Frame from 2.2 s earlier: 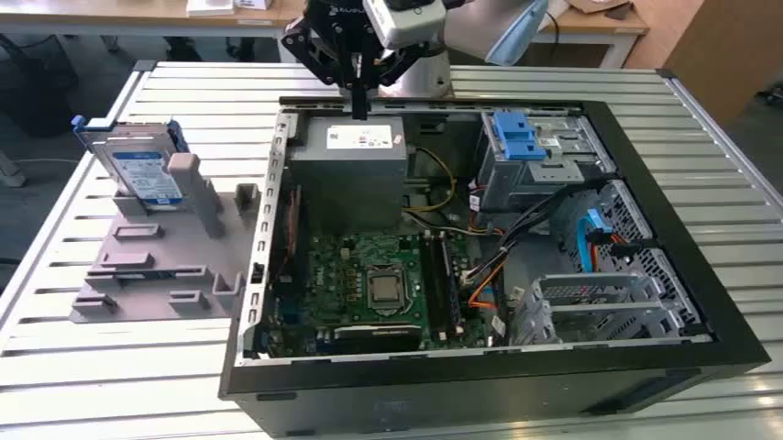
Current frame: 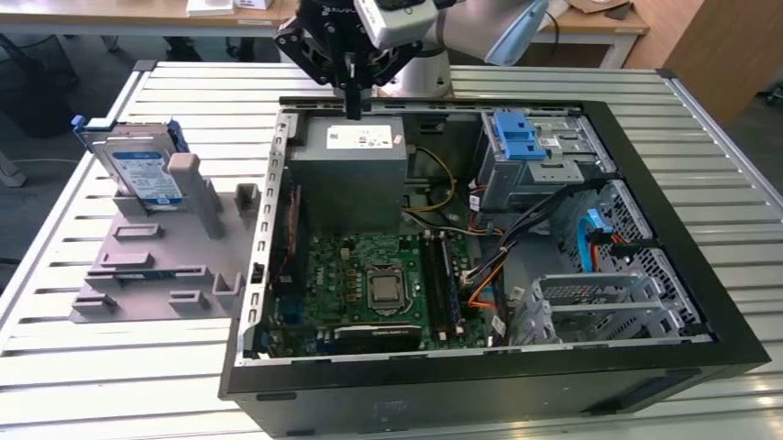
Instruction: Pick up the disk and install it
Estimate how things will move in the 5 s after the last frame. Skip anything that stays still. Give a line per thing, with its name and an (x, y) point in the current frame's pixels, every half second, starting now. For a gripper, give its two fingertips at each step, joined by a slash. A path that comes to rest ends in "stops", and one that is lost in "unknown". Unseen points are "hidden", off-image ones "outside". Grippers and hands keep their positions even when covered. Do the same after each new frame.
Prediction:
gripper: (356, 117)/(355, 117) (352, 117)/(351, 117) (348, 117)/(347, 117) (344, 117)/(343, 117) (340, 117)/(340, 117) (337, 117)/(336, 117) (333, 116)/(333, 116) (329, 116)/(329, 116) (325, 116)/(325, 116) (321, 115)/(321, 115) (317, 115)/(316, 115)

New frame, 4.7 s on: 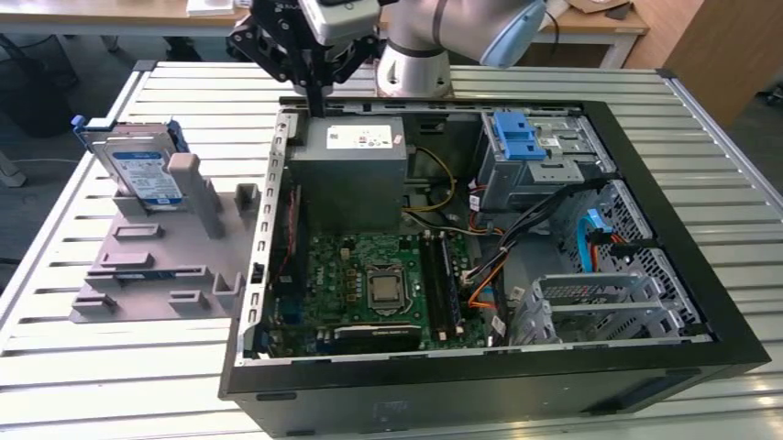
gripper: (320, 115)/(319, 115) (316, 115)/(315, 115) (312, 114)/(311, 114) (308, 114)/(307, 114) (305, 114)/(304, 114) (300, 114)/(300, 114) (296, 113)/(295, 113) (292, 113)/(291, 113) (288, 113)/(287, 113) (284, 112)/(283, 112) (280, 112)/(279, 112)

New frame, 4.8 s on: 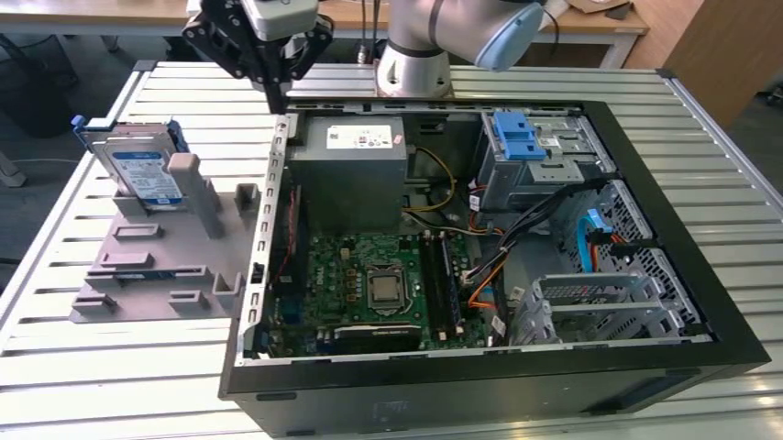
gripper: (281, 112)/(281, 112) (277, 112)/(277, 112) (273, 112)/(273, 112) (269, 111)/(269, 111) (265, 111)/(265, 111) (261, 110)/(261, 110) (257, 110)/(257, 110) (253, 109)/(252, 109) (249, 108)/(249, 108) stops

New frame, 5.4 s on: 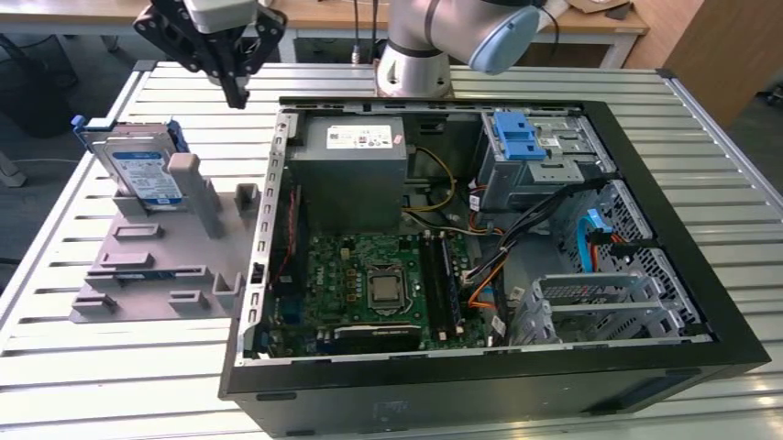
gripper: (241, 107)/(240, 107) (235, 107)/(234, 107) (228, 106)/(227, 106) (219, 105)/(219, 105) (211, 104)/(211, 104) (203, 104)/(203, 104) (195, 103)/(194, 103) (186, 102)/(186, 102) (179, 100)/(178, 100) (169, 100)/(168, 100) (158, 99)/(158, 99)

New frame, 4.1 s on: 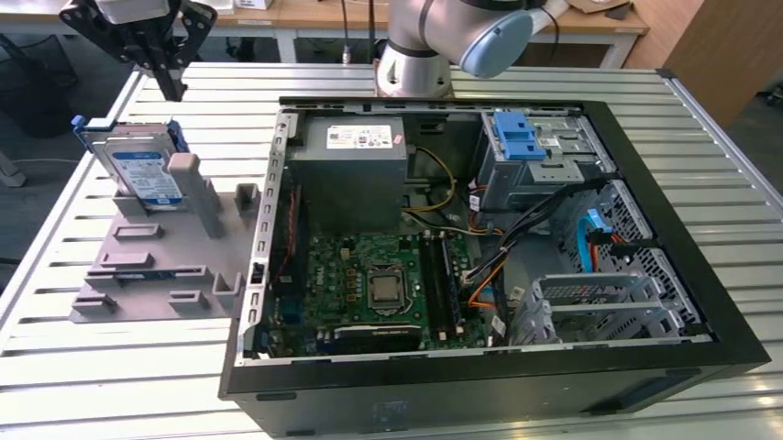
gripper: (177, 100)/(176, 100) (167, 99)/(166, 99) (156, 99)/(156, 99) (151, 99)/(151, 98) (151, 99)/(150, 99) (147, 99)/(147, 99) (140, 99)/(140, 99) (133, 99)/(133, 99) (126, 99)/(126, 99) (118, 99)/(117, 99) (110, 100)/(109, 100)

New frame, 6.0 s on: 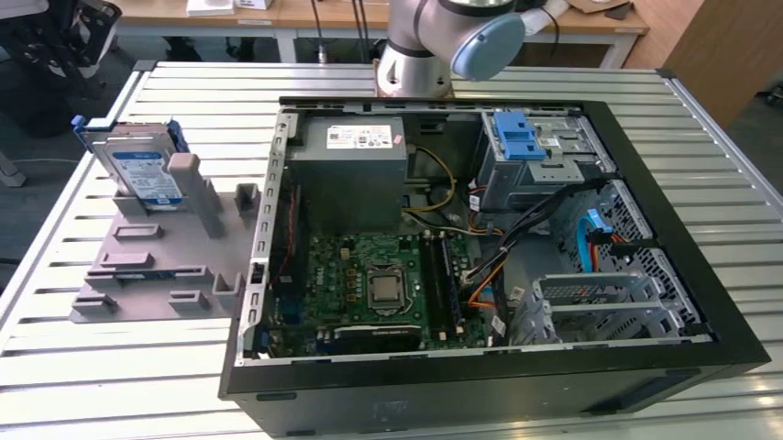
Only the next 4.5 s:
gripper: (95, 100)/(94, 100) (88, 100)/(87, 100) (82, 100)/(81, 100) stops

